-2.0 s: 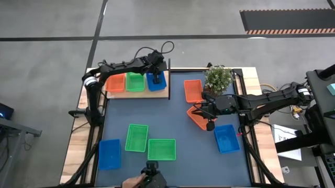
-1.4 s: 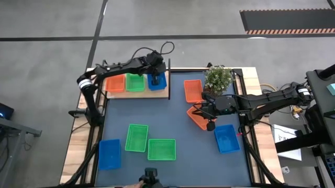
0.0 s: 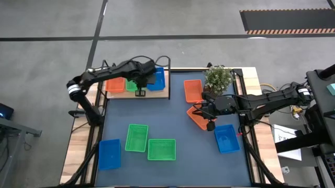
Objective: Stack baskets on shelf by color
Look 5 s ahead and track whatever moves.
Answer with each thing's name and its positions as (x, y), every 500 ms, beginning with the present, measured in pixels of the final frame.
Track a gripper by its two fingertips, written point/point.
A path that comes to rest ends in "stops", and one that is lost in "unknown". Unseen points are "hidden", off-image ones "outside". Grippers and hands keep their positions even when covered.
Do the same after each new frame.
green plastic basket: (137, 138) (137, 138) (137, 138) (137, 138) (137, 138) (137, 137) (135, 132) (135, 113) (138, 87) (136, 75) (136, 75)
robot's left gripper: (145, 83)/(145, 83) (140, 90)/(140, 90) (140, 129)/(140, 129) (134, 146)/(134, 149) (140, 149)/(140, 155) (138, 149)/(138, 154) (135, 148)/(135, 148) (135, 129)/(135, 129) (137, 98)/(137, 98) (137, 84)/(137, 84) (136, 83)/(136, 83)

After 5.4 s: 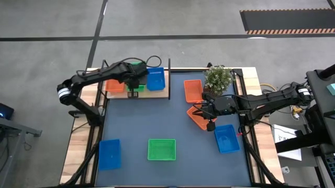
robot's left gripper: (137, 84)/(137, 84) (136, 85)/(136, 85) (136, 85)/(136, 85) (136, 85)/(136, 85) (137, 85)/(137, 88) (141, 82)/(142, 85) (134, 85)/(134, 85) (130, 94)/(130, 95) (153, 110)/(153, 110) stops
robot's right gripper: (192, 114)/(192, 114) (192, 114)/(192, 114) (192, 114)/(192, 114) (193, 114)/(192, 114) (193, 114)/(193, 114) (193, 114)/(193, 114) (193, 114)/(193, 114) (193, 114)/(193, 114) (192, 114)/(192, 114) (194, 119)/(194, 119) (198, 119)/(198, 119)

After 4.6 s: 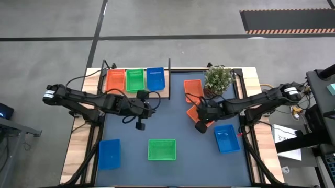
orange plastic basket: (202, 116) (202, 116) (201, 116) (199, 115) (189, 115) (179, 115) (174, 114) (173, 114) stops
robot's left gripper: (155, 110)/(155, 111) (154, 109)/(154, 110) (154, 109)/(154, 110) (155, 109)/(155, 110) (155, 109)/(155, 110) (159, 108)/(159, 109) (161, 108)/(161, 109) (162, 110)/(162, 114) (167, 113)/(167, 118) (177, 122)/(176, 127) (176, 122)/(176, 126)
robot's right gripper: (197, 119)/(197, 119) (197, 118)/(197, 118) (209, 126)/(209, 126) (213, 125)/(211, 121) (194, 129)/(194, 128) (178, 126)/(178, 126) (170, 125)/(170, 124) (169, 125)/(169, 121) (183, 120)/(183, 116) (187, 115)/(187, 112) (186, 116)/(186, 113)

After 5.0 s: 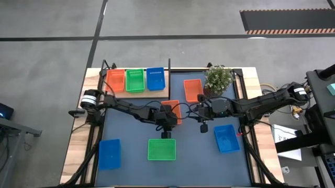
orange plastic basket: (171, 113) (170, 113) (165, 110) (142, 97) (121, 84) (118, 80) (116, 77) (116, 78) stops
robot's left gripper: (176, 122)/(176, 126) (175, 125)/(175, 125) (164, 122)/(164, 122) (138, 104)/(138, 104) (124, 94)/(124, 94) (118, 85)/(118, 85) (119, 86)/(119, 86) (119, 85)/(119, 87) (121, 77)/(122, 80) (123, 85)/(123, 86) (119, 85)/(119, 85)

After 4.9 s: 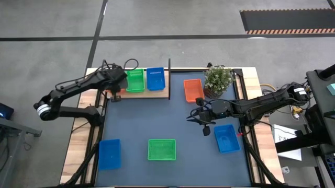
blue plastic basket: (227, 138) (227, 138) (227, 138) (227, 138) (227, 138) (227, 137) (224, 134) (221, 131) (218, 133) (208, 131) (184, 104)
robot's left gripper: (119, 87)/(119, 87) (137, 88)/(137, 88) (148, 103)/(148, 103) (149, 101)/(149, 101) (149, 101)/(149, 101) (149, 101)/(149, 101) (149, 101)/(149, 101) (149, 100)/(149, 100) (149, 99)/(149, 99) (150, 102)/(150, 102) (140, 95)/(140, 95)
robot's right gripper: (187, 120)/(187, 119) (187, 121)/(187, 120) (200, 137)/(200, 136) (222, 152)/(221, 150) (230, 160)/(229, 155) (229, 159)/(228, 156) (228, 161)/(228, 160) (230, 151)/(229, 145) (227, 146)/(226, 144) (212, 151)/(212, 151) (186, 121)/(186, 121)

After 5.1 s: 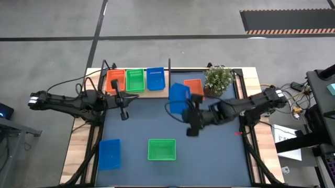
blue plastic basket: (179, 99) (168, 78) (155, 73) (154, 73) (156, 74) (156, 75) (157, 76) (157, 77) (157, 78) stops
robot's left gripper: (137, 94)/(137, 94) (130, 92)/(130, 92) (127, 92)/(127, 92) (124, 91)/(124, 91) stops
robot's right gripper: (182, 114)/(182, 114) (169, 91)/(169, 91) (154, 86)/(154, 86) (156, 83)/(156, 83) (156, 83)/(156, 83) (156, 84)/(156, 82) (153, 81)/(153, 80) (147, 75)/(147, 75) (147, 75)/(147, 75) (154, 83)/(154, 83) (153, 88)/(153, 88)

